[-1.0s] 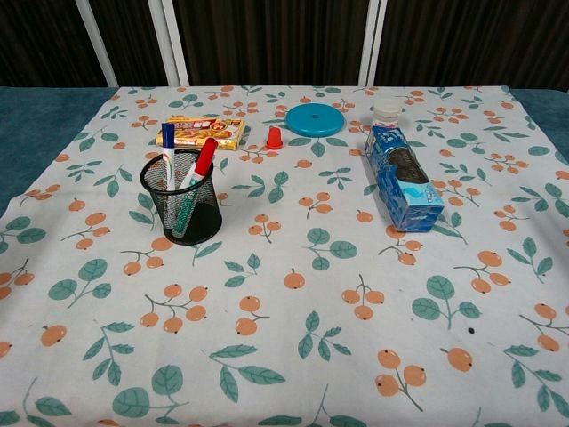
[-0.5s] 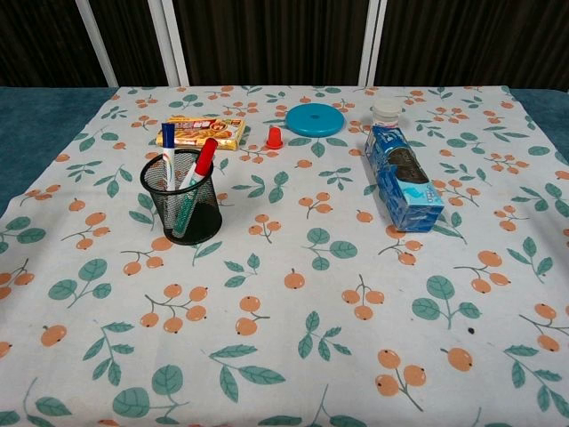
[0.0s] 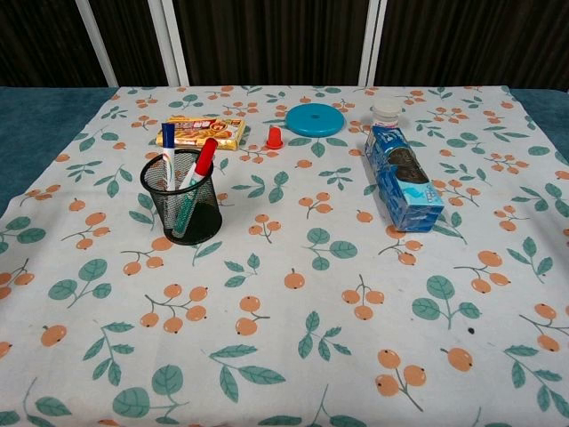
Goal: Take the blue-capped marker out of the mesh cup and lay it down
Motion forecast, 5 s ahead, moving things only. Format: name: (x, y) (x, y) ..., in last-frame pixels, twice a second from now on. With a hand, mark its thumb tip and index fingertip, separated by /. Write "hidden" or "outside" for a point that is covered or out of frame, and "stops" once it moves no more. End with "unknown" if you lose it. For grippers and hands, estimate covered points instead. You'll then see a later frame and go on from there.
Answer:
blue-capped white marker: (170, 176) (170, 176) (170, 176) (170, 176) (170, 176) (170, 176) (170, 176) (170, 176) (170, 176) (170, 173) (172, 159)
five-fingered robot hand: outside outside (64, 126)/(93, 103) (127, 131)/(145, 117) (145, 144)/(159, 131) (155, 150)/(166, 140) (160, 150)/(170, 138) (166, 152)/(175, 139) (167, 153)/(176, 141) (168, 151)/(177, 142) (169, 133)/(179, 124)

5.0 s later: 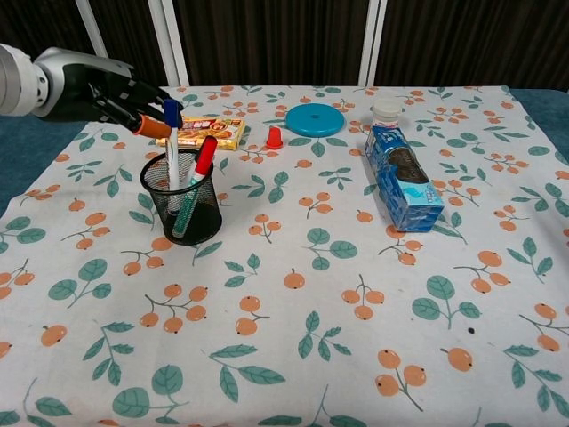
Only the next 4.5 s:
blue-capped white marker: (172, 157) (116, 91) (42, 119) (87, 169) (113, 185) (139, 177) (143, 183) (143, 198) stops
five-fingered robot hand: (169, 132)/(180, 123) (107, 61)/(121, 46) (26, 92)/(42, 79) (75, 145)/(88, 134) (107, 162)/(117, 151) (133, 153)/(143, 143) (138, 163)/(149, 152) (129, 124)/(142, 79) (40, 95)/(54, 46) outside

